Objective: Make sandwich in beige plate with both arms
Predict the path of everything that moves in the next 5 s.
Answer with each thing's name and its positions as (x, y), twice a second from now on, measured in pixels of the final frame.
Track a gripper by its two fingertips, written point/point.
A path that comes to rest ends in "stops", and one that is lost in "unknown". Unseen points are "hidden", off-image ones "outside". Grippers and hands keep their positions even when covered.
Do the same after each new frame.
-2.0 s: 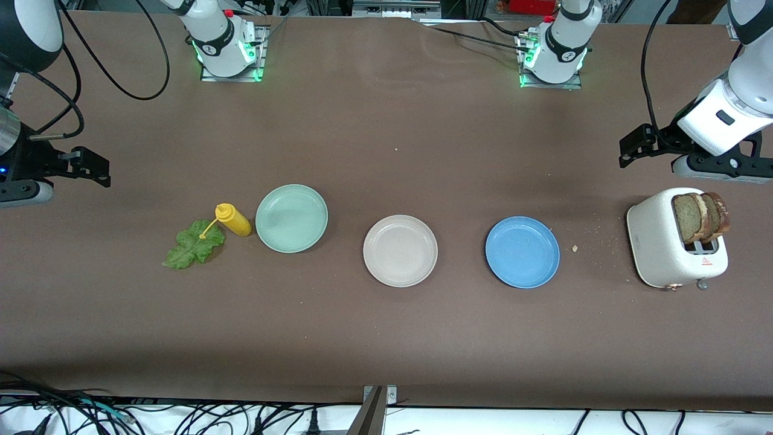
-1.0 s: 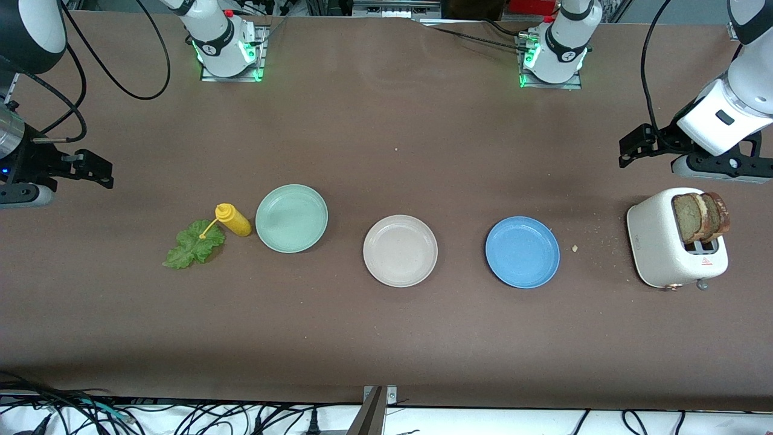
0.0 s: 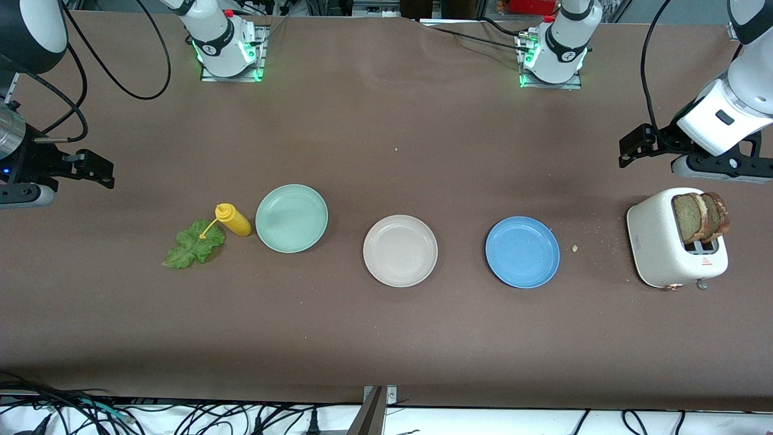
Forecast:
robot's left gripper: (622, 162)/(670, 167) (622, 162)/(670, 167) (622, 162)/(670, 167) (622, 162)/(670, 167) (622, 162)/(670, 167) (622, 162)/(670, 167) (622, 162)/(670, 167) (622, 162)/(670, 167) (645, 169)/(692, 170) (679, 201)/(727, 198) (691, 225)/(735, 225)

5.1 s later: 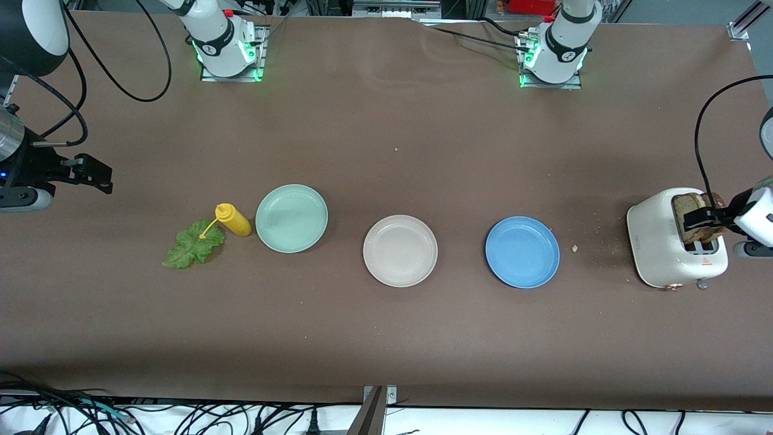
bread slice: (690, 220) (690, 220) (690, 219) (694, 215) (694, 207) (614, 206) (513, 213) (439, 234) (409, 242) (400, 241) (401, 249)
robot's left gripper: (687, 226)/(731, 227) (677, 222)/(718, 222) (681, 218)/(703, 217) (705, 210)/(710, 210) (712, 198)/(716, 199) (628, 197)/(631, 198) (524, 208)/(526, 209) (454, 231)/(456, 231) (424, 242)/(425, 242) (414, 239)/(415, 240) (421, 244)/(431, 254)

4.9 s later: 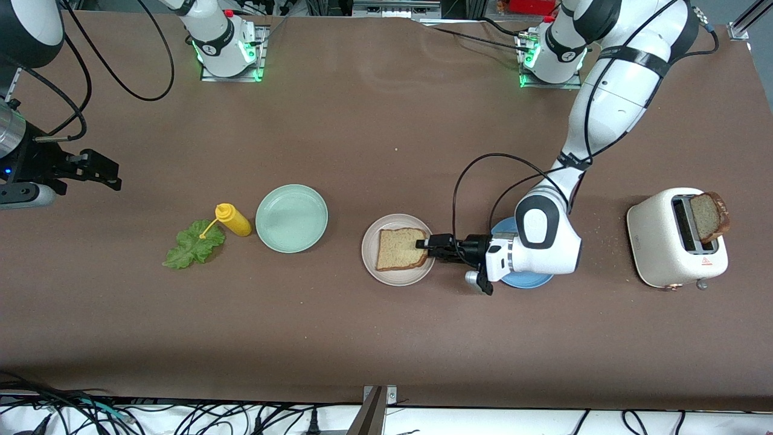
robot's left gripper: (418, 243)/(426, 251) (446, 247)/(463, 264) (486, 240)/(514, 257) (534, 216)/(572, 233) (588, 183)/(634, 197) (633, 155)/(684, 164) (628, 147)/(677, 154) (624, 146)/(673, 154) (633, 147)/(681, 153) stops
robot's right gripper: (66, 190)/(116, 186) (68, 190)/(118, 186) (75, 197)/(123, 194) (86, 207)/(135, 202) (117, 211)/(165, 198) (113, 230)/(149, 201) (135, 251)/(153, 217) (169, 260)/(175, 225) (201, 259)/(202, 225) (216, 251)/(215, 218) (230, 241)/(228, 210)

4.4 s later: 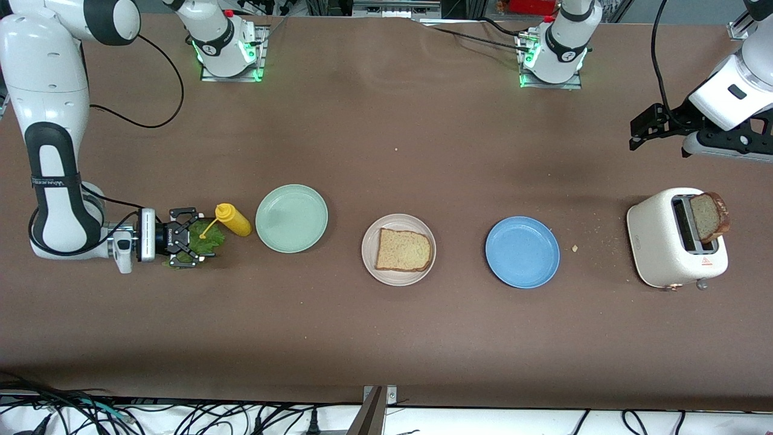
yellow mustard bottle: (234, 220) (234, 220) (234, 220) (234, 220) (226, 230) (232, 228) (275, 220) (317, 219) (341, 224) (349, 226) (348, 226)
robot's right gripper: (215, 252)/(214, 220) (226, 243)/(224, 212) (238, 239)/(235, 208) (246, 240)/(245, 213) (244, 239)/(244, 226) (223, 232)/(224, 221) (260, 217)/(263, 207) (298, 214)/(303, 205) (333, 222)/(338, 214) stops

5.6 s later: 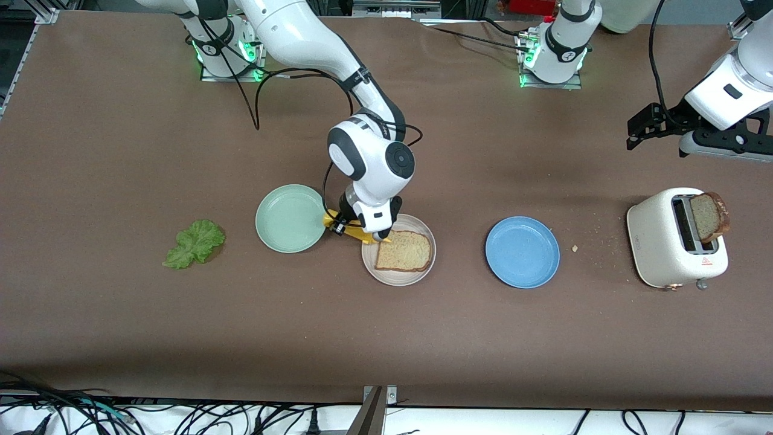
yellow mustard bottle: (348, 226) (313, 231) (263, 234) (224, 235) (215, 237) (226, 239) (231, 242) (235, 245) stops
robot's right gripper: (332, 228)/(336, 220) (296, 226)/(302, 216) (247, 229)/(251, 218) (226, 233)/(227, 222) (226, 239)/(223, 229) (242, 242)/(240, 233) (247, 248)/(246, 239) (252, 251)/(251, 242) (251, 254)/(249, 240) (240, 267)/(236, 236) (186, 266)/(183, 232)

